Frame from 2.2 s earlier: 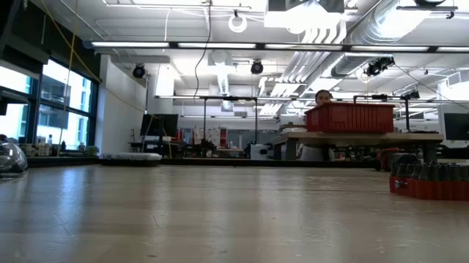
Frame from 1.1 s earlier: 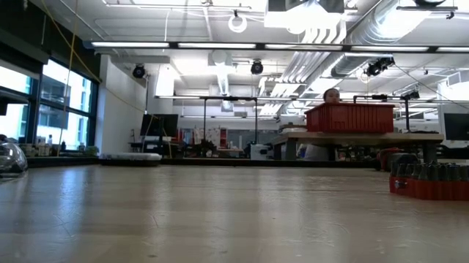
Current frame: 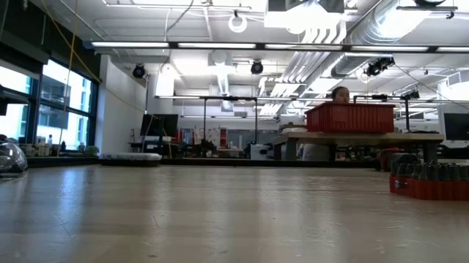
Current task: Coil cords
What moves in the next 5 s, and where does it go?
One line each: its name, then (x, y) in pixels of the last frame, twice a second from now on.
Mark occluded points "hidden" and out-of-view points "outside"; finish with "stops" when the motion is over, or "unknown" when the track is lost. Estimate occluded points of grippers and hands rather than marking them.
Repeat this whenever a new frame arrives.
thin black cord: (173, 26) (204, 30) (183, 36) (191, 35) (212, 28) (230, 24) (242, 23) (250, 19) (254, 18) hidden hidden

